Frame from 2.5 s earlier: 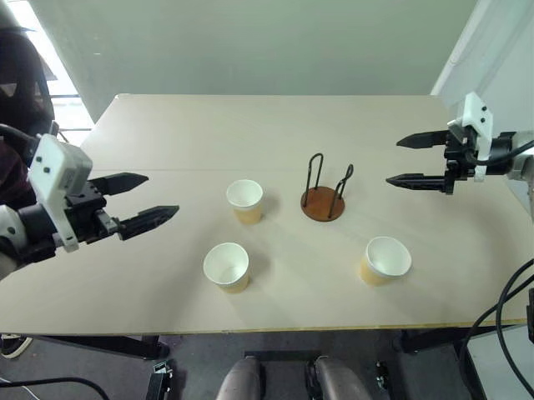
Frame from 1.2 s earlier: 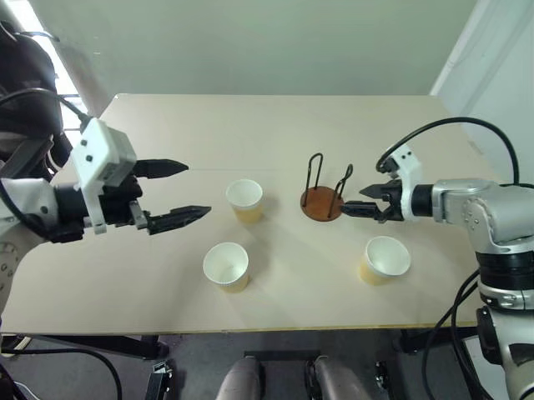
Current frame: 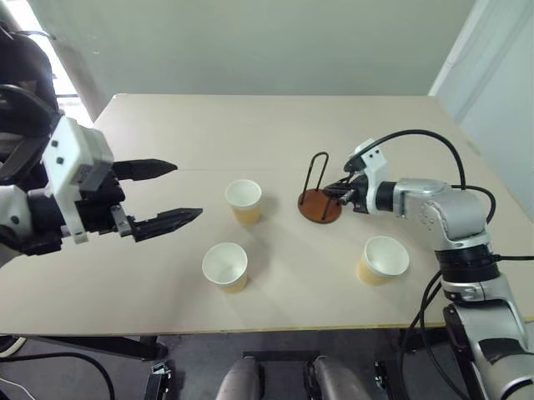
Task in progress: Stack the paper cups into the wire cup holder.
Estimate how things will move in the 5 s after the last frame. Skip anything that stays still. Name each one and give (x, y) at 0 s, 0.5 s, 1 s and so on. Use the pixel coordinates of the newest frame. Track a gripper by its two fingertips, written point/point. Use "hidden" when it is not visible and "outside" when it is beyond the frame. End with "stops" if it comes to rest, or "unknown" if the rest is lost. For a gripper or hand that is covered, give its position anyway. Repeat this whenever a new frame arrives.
wire cup holder with wooden base: (323, 193) (302, 252) (299, 262) (299, 268) stops
yellow paper cup: (385, 261) (382, 261) (382, 261) (382, 261) (383, 261) (384, 261) (384, 261) (384, 261) (383, 261) (380, 210) (326, 211)
left gripper: (178, 168)/(203, 210) (178, 177)/(200, 222) (193, 200)/(208, 247) (203, 220)/(214, 270) (216, 224)/(223, 276) (229, 228)/(232, 282) (234, 221)/(236, 275) (227, 216)/(232, 271) (223, 221)/(229, 277) (201, 225)/(209, 276) (191, 233)/(200, 284)
right gripper: (325, 188)/(322, 192) (315, 248)/(315, 252) (312, 260)/(313, 266) (310, 268)/(313, 275) (345, 257)/(352, 284) (380, 246)/(391, 292) (383, 252)/(390, 297) (375, 259)/(381, 289) (380, 269)/(378, 278) (391, 212)/(384, 226) (345, 211)/(338, 229)

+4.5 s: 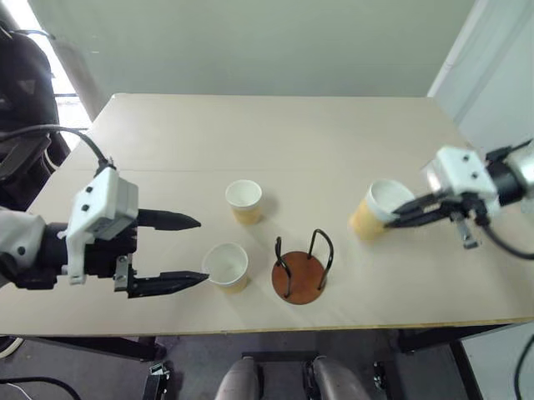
yellow paper cup: (380, 210) (326, 211) (318, 233) (315, 239) (312, 248) (308, 258) stops
left gripper: (201, 225)/(209, 276) (191, 233)/(200, 284) (188, 234)/(198, 288) (188, 233)/(198, 287) (191, 225)/(202, 282) (194, 217)/(205, 277) (208, 235)/(214, 286) (229, 244)/(224, 294) (231, 261)/(218, 312) (234, 273)/(220, 318) (235, 274)/(230, 296)
right gripper: (391, 212)/(384, 226) (345, 211)/(338, 229) (329, 236)/(326, 251) (323, 240)/(323, 256) (313, 238)/(323, 265) (303, 236)/(323, 273) (408, 173)/(421, 217) (451, 200)/(455, 245) (452, 193)/(452, 244) (449, 194)/(446, 244) (450, 196)/(445, 246)

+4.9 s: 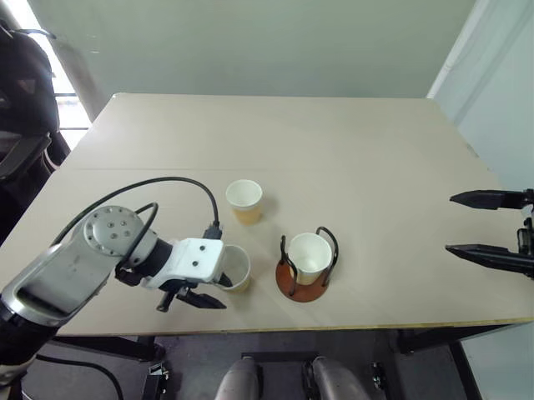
wire cup holder with wooden base: (305, 267) (307, 268) (310, 268) (313, 269) (316, 268) (316, 267) (316, 267) (316, 267) (322, 267) stops
yellow paper cup: (310, 258) (313, 258) (316, 258) (318, 259) (320, 259) (320, 259) (320, 259) (320, 259) (325, 260) stops
yellow paper cup: (229, 268) (247, 220) (264, 172) (309, 210) (320, 230) (318, 230) (321, 253) (321, 253) (326, 254) stops
yellow paper cup: (245, 202) (249, 202) (252, 202) (254, 202) (256, 201) (256, 201) (256, 201) (256, 201) (261, 202) (265, 201) (304, 193)
left gripper: (233, 285)/(227, 308) (246, 232)/(244, 248) (259, 179)/(262, 188) (301, 216)/(301, 225) (310, 235)/(310, 244) (310, 233)/(309, 242) (320, 227)/(300, 249) (279, 184)/(265, 219) (272, 194)/(263, 225) (269, 205)/(270, 222) (300, 197)/(304, 217)
right gripper: (450, 199)/(445, 248) (450, 185)/(448, 241) (451, 171)/(451, 234) (452, 173)/(447, 236) (455, 177)/(447, 241) (456, 182)/(448, 247) (455, 183)/(445, 247) (453, 181)/(443, 243) (448, 182)/(438, 244) (451, 185)/(440, 247) (451, 188)/(443, 251)

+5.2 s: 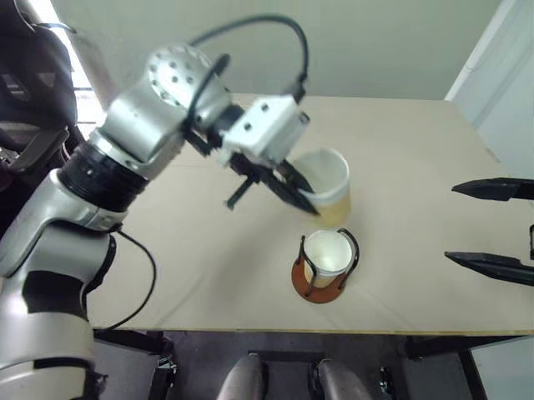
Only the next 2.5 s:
yellow paper cup: (321, 189) (323, 216) (325, 224) (326, 231) (326, 241) (325, 251)
left gripper: (315, 193)/(320, 215) (317, 218)/(320, 237) (320, 224)/(321, 244) (307, 220)/(307, 243) (249, 195)/(258, 221) (192, 174)/(210, 204)
right gripper: (451, 189)/(444, 253) (462, 187)/(449, 254) (463, 188)/(449, 255) (463, 188)/(449, 251) (462, 184)/(448, 238) (460, 180)/(447, 224)

